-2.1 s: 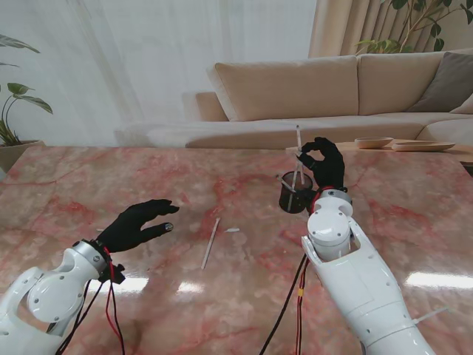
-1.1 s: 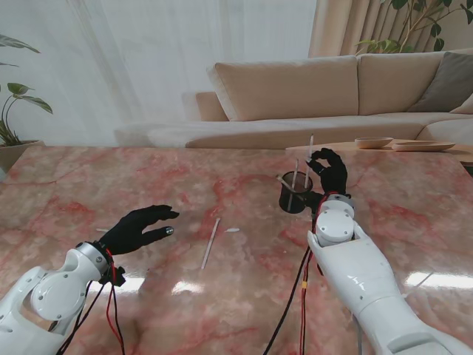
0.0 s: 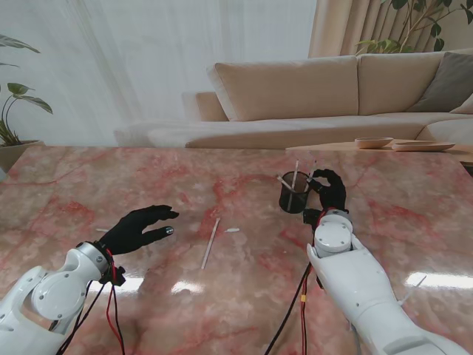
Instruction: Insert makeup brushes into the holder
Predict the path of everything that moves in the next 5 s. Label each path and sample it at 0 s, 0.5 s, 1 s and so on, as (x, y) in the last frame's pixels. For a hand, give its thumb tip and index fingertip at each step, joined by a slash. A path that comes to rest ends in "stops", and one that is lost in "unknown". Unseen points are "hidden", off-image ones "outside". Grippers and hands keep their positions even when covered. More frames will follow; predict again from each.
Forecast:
thin pale pink makeup brush: (307, 183) (308, 184) (306, 185) (303, 191) stops
left hand: (171, 231)/(179, 214) (171, 231)/(179, 214) (172, 231)/(179, 214) (173, 231)/(181, 214) (175, 229)/(182, 213) (175, 228)/(183, 212) (176, 228)/(184, 211) (170, 227)/(178, 210) (164, 227)/(172, 209) (162, 227)/(170, 208) (160, 226)/(168, 207)
right hand: (309, 180)/(313, 175) (309, 182)/(313, 174) (307, 186)/(313, 175) (308, 193)/(314, 182) (311, 195)/(320, 181) (309, 198)/(324, 180) (297, 206)/(312, 186) (255, 230)/(269, 211) (217, 252)/(230, 234) (207, 252)/(220, 234) (199, 252)/(210, 231)

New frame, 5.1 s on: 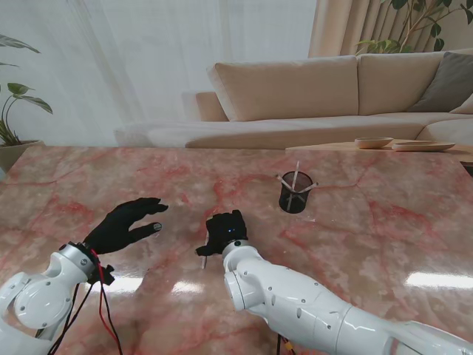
pale pink makeup brush with angled tip: (207, 241) (207, 240) (210, 237) (209, 237) (208, 239) (208, 241) (208, 241) (209, 240) (214, 239) (221, 230) (241, 203)
right hand: (197, 251)/(208, 230) (208, 251)/(210, 228) (219, 247)/(216, 227) (211, 246)/(211, 230) (210, 247)/(207, 233) (210, 246)/(207, 235) (210, 245)/(207, 236) (213, 245)/(208, 235) (219, 243)/(214, 235) (225, 235)/(222, 226) (243, 206)/(241, 198)

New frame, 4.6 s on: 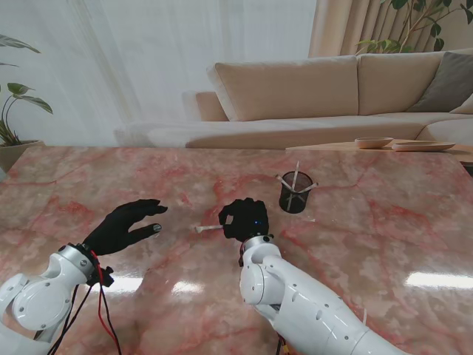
pale pink makeup brush with angled tip: (222, 226) (247, 196) (272, 165) (291, 152) (301, 154) (308, 157) (307, 167) (302, 172) (303, 177) (302, 181) (298, 183)
left hand: (159, 227)/(167, 209) (160, 226)/(168, 207) (162, 225)/(170, 206) (164, 225)/(172, 207) (166, 227)/(174, 209) (169, 228)/(176, 212) stops
right hand: (225, 231)/(222, 223) (248, 199)/(247, 191) (271, 166)/(272, 159) (292, 155)/(294, 148) (302, 156)/(305, 151) (309, 159)/(312, 154) (307, 166)/(310, 161) (302, 173)/(305, 166) (303, 175)/(306, 169) (305, 176)/(308, 169) (307, 175)/(310, 164)

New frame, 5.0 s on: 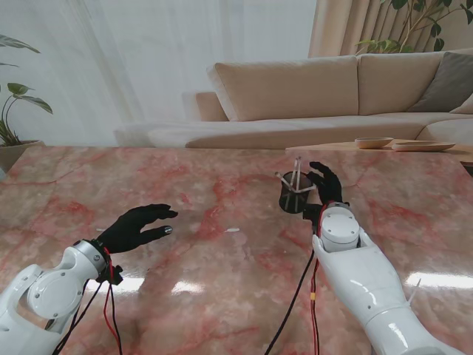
left hand: (170, 230)/(177, 214) (171, 229)/(179, 212) (166, 231)/(174, 213) (134, 237)/(147, 213) (111, 242)/(126, 220) (103, 245)/(118, 230) (102, 245)/(118, 231) (108, 241)/(120, 230) (113, 237)/(121, 230) (117, 233)/(120, 229) (119, 231)/(121, 228)
right hand: (307, 175)/(310, 164) (309, 167)/(318, 159) (309, 181)/(318, 165) (303, 200)/(312, 175) (300, 215)/(308, 186) (298, 221)/(305, 192) (297, 220)/(302, 193) (298, 222)/(303, 194) (299, 223)/(304, 196) (301, 223)/(307, 196) (303, 222)/(309, 196)

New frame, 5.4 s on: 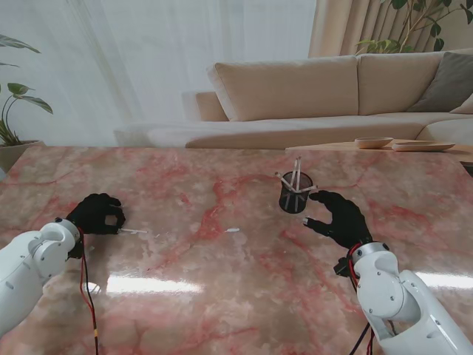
thin pale pink makeup brush: (122, 230) (122, 233) (125, 236) (132, 234) (142, 232) (156, 231) (169, 232) (181, 234) (192, 238) (198, 241) (199, 243)
left hand: (119, 231)/(121, 227) (118, 234)/(120, 230) (122, 236)/(124, 232) (127, 234)/(130, 230) (137, 232)/(140, 228) (150, 231)/(153, 227) (163, 231)/(166, 228) (175, 232)/(179, 230) (186, 234)/(190, 232) (193, 237)/(197, 235) (194, 237)/(198, 236)
right hand: (305, 220)/(310, 196) (304, 220)/(309, 195) (303, 220)/(308, 195) (302, 220)/(307, 194) (292, 223)/(296, 194) (271, 228)/(276, 200) (245, 232)/(250, 212) (229, 230)/(237, 226) (221, 232)/(228, 237) (214, 237)/(220, 246) (207, 241)/(214, 249)

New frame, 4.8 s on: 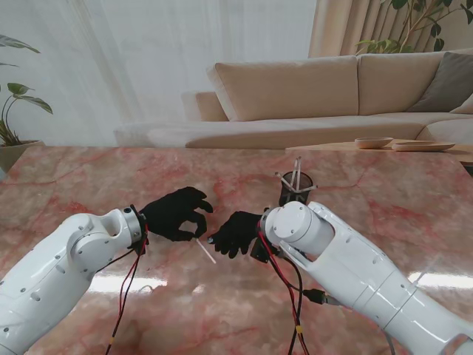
thin pale pink makeup brush: (199, 243) (200, 243) (199, 244) (200, 245) (200, 245) (200, 245) (201, 244) (202, 243) (203, 243) (204, 242) (209, 232)
left hand: (194, 237)/(197, 236) (195, 237)/(199, 235) (194, 237)/(198, 236) (196, 237)/(199, 235) (196, 237)/(200, 235) (196, 236)/(200, 235) (196, 236)/(200, 235) (197, 234)/(202, 234) (198, 231)/(208, 229) (198, 229)/(213, 224) (190, 211)/(205, 200)
right hand: (209, 240)/(217, 248) (203, 243)/(211, 250) (199, 246)/(208, 252) (195, 246)/(205, 251) (194, 247)/(204, 249) (195, 248)/(203, 248) (197, 249)/(204, 248) (198, 250)/(205, 247) (200, 250)/(206, 246) (202, 249)/(207, 246) (206, 240)/(211, 236)

